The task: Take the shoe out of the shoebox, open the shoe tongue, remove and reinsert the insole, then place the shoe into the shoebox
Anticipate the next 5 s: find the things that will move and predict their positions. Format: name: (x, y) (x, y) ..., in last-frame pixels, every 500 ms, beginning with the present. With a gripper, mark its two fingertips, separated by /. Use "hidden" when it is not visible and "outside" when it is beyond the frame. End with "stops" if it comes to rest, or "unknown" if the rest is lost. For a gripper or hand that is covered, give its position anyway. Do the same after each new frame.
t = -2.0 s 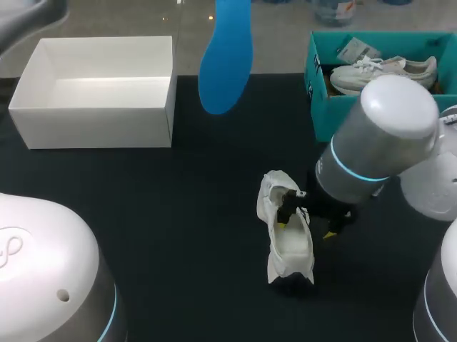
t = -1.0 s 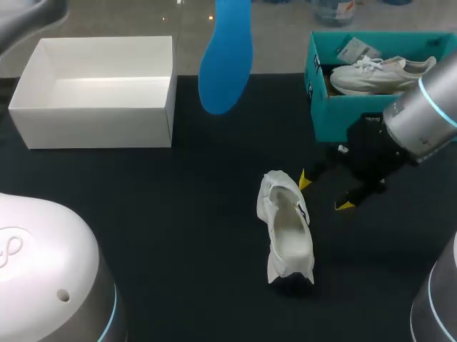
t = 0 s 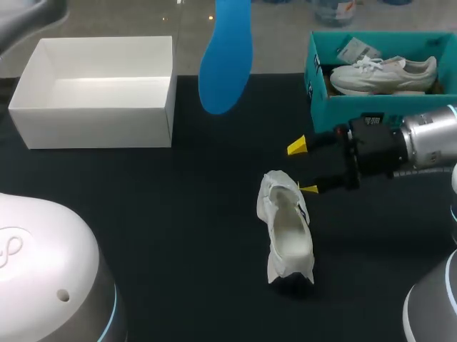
blue and black insole: (227, 48) (227, 48) (227, 48) (227, 48) (227, 48) (227, 48) (227, 48) (214, 55) (212, 87) (211, 102) (211, 106)
robot's left gripper: outside outside outside outside outside outside outside (214, 4)/(214, 4) (201, 59)/(200, 60) (194, 79)/(194, 81) (194, 82)/(194, 84)
robot's right gripper: (288, 154)/(298, 185) (288, 154)/(298, 185) (288, 154)/(298, 185) (296, 148)/(301, 181) (282, 127)/(286, 164) (267, 109)/(270, 147) stops

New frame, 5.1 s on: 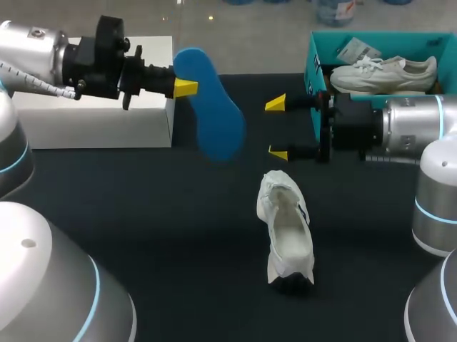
blue and black insole: (211, 107) (195, 123) (203, 120) (228, 136) (251, 136) (260, 133) (260, 136) (260, 138) (260, 140) (260, 150) (259, 159)
robot's left gripper: (197, 85)/(197, 87) (176, 110)/(175, 113) (187, 115)/(186, 118) (211, 129)/(210, 132) (239, 132)/(239, 134) (248, 128)/(247, 131) (244, 118)/(241, 135) (207, 80)/(194, 130) (205, 76)/(178, 122) (208, 77)/(175, 119) (210, 76)/(176, 117)
robot's right gripper: (266, 109)/(269, 147) (266, 109)/(269, 147) (266, 109)/(269, 147) (266, 109)/(269, 147) (266, 109)/(269, 147) (267, 120)/(268, 137) (267, 128)/(268, 130) (267, 128)/(268, 130) (267, 128)/(268, 130) (264, 136)/(264, 138) (262, 145)/(262, 147)

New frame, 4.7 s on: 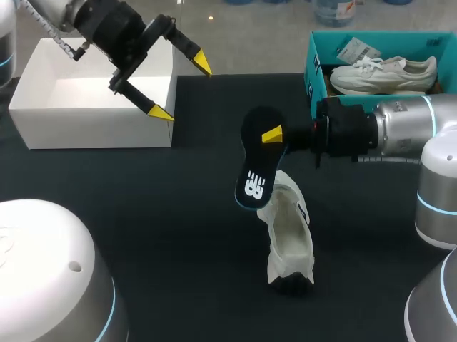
robot's left gripper: (208, 77)/(175, 118) (223, 73)/(188, 113) (257, 80)/(215, 108) (268, 87)/(220, 104) (265, 71)/(220, 93) (209, 70)/(175, 103) (177, 97)/(160, 139) (173, 104)/(171, 149) (190, 121)/(189, 161) (234, 128)/(230, 166) (253, 128)/(248, 165)

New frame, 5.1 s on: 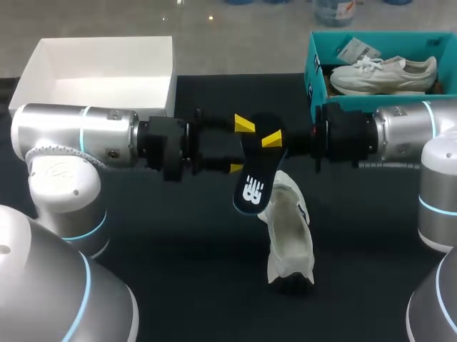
blue and black insole: (260, 161) (260, 160) (262, 163) (246, 170) (240, 176) (234, 182) (228, 186) (225, 188) (224, 190) (223, 193) (223, 194)
robot's left gripper: (254, 129)/(250, 161) (254, 145)/(253, 150) (255, 149)/(255, 151) (239, 155)/(239, 157) (232, 164)/(231, 166) (225, 168)/(225, 170) (221, 170)/(220, 171) (217, 172)/(217, 174) (216, 176)/(216, 178) stops
robot's right gripper: (262, 145)/(262, 147) (262, 145)/(262, 147) (266, 141)/(266, 149) (289, 140)/(302, 170) (296, 136)/(321, 166) (312, 153)/(340, 169) (344, 161)/(372, 173) (353, 167)/(379, 171) (371, 170)/(384, 154) (376, 174)/(390, 159) (377, 176)/(391, 161)

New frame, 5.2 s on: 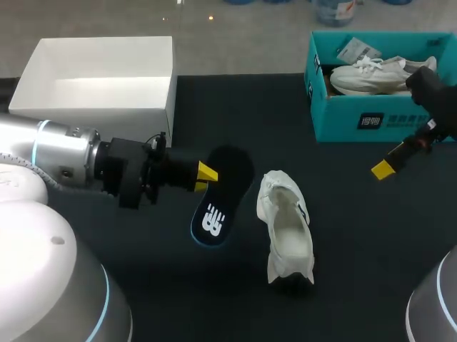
blue and black insole: (223, 194) (224, 200) (230, 244) (246, 256) (257, 252) (264, 256) (271, 265) (280, 259) (285, 255) (287, 257) (287, 249)
robot's left gripper: (217, 178)/(216, 180) (217, 180)/(217, 182) (227, 224)/(226, 226) (242, 244)/(241, 246) (257, 237)/(256, 239) (260, 234)/(259, 236) (266, 250)/(265, 252) (273, 245)/(272, 246) (281, 241)/(280, 243) stops

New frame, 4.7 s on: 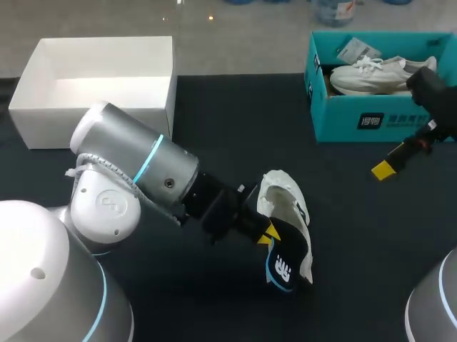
blue and black insole: (286, 253) (288, 246) (288, 241) (289, 238) (289, 238) (287, 237) (286, 236) (285, 234) (286, 233) (287, 231) (285, 227)
robot's left gripper: (278, 239)/(277, 241) (281, 238)/(280, 240) (280, 232)/(279, 234) (279, 228)/(278, 229) (288, 222)/(271, 239) (287, 231)/(275, 242) (281, 235)/(279, 236) (278, 229)/(276, 230) (284, 223)/(271, 235) (282, 234)/(280, 235) (277, 226)/(276, 228)

